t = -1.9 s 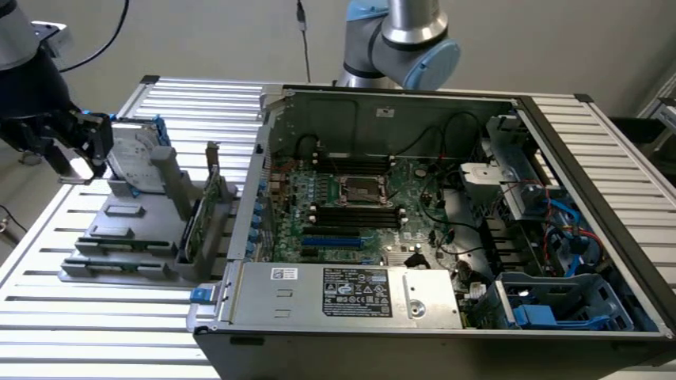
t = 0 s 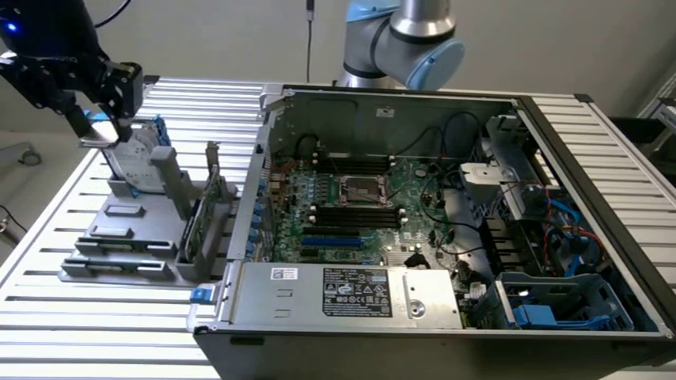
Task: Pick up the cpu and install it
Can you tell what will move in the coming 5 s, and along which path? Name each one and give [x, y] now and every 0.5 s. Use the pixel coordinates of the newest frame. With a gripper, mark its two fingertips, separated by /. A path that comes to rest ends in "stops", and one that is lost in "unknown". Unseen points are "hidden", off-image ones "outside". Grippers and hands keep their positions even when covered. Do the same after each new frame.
silver square CPU: [102, 134] [119, 132] [136, 131] [153, 129] [170, 128] [189, 127] [207, 126] [226, 125] [245, 123] [263, 122] [282, 122]
gripper: [125, 139]/[88, 135] [141, 136]/[104, 133] [158, 134]/[122, 131] [175, 133]/[139, 129] [193, 132]/[156, 128] [211, 131]/[174, 127] [229, 130]/[192, 126] [246, 129]/[210, 125] [265, 128]/[228, 124] [283, 127]/[246, 123] [301, 126]/[265, 122]

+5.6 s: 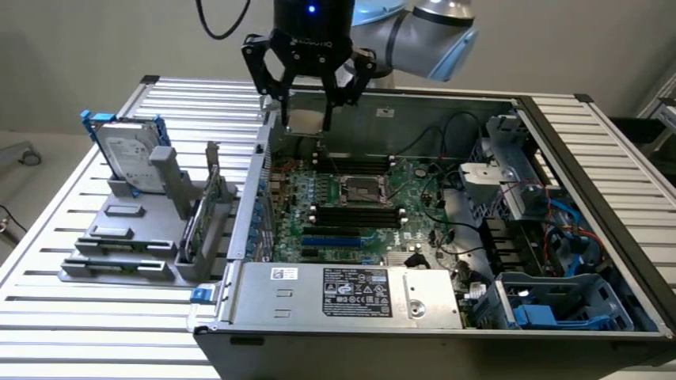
silver square CPU: [305, 122] [320, 123] [334, 124] [349, 125] [358, 126] [362, 126] [366, 126] [370, 126] stops
gripper: [323, 127]/[287, 123] [340, 128]/[306, 125] [356, 129]/[323, 126] [369, 130]/[337, 126] [372, 129]/[341, 125] [375, 127]/[345, 124] [380, 128]/[351, 125] [385, 128]/[356, 126] stops

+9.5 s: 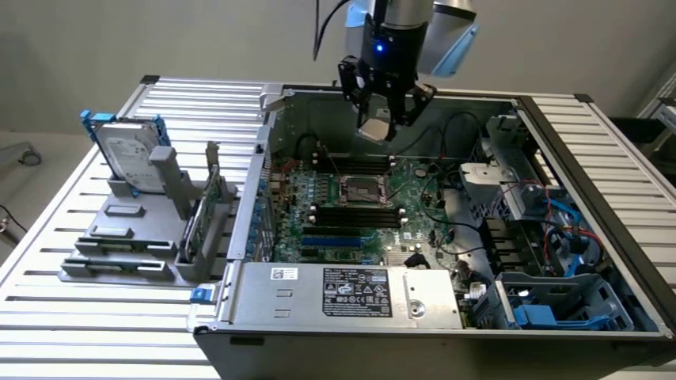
silver square CPU: [373, 131] [373, 132] [374, 134] [374, 136] [374, 139] [374, 141] [374, 145] [373, 148] [373, 151] [372, 154] [371, 157]
gripper: [389, 137]/[363, 126] [388, 139]/[364, 126] [388, 141]/[366, 128] [388, 144]/[367, 129] [387, 147]/[368, 132] [386, 150]/[369, 134] [385, 154]/[371, 136] [384, 157]/[372, 139] [383, 161]/[373, 143] [382, 165]/[374, 147] [380, 170]/[375, 151]

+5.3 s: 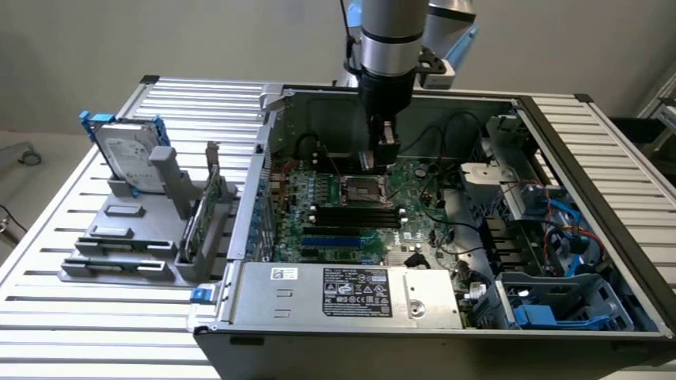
silver square CPU: [371, 159] [369, 162] [367, 164] [365, 166] [363, 168] [363, 169] [363, 171] [363, 172] [363, 173] stops
gripper: [379, 171]/[374, 152] [375, 172]/[372, 153] [370, 174]/[368, 156] [368, 177]/[366, 158] [367, 179]/[366, 160] [367, 180]/[365, 161] [367, 181]/[365, 162] [367, 182]/[365, 163] [367, 184]/[365, 165] stops

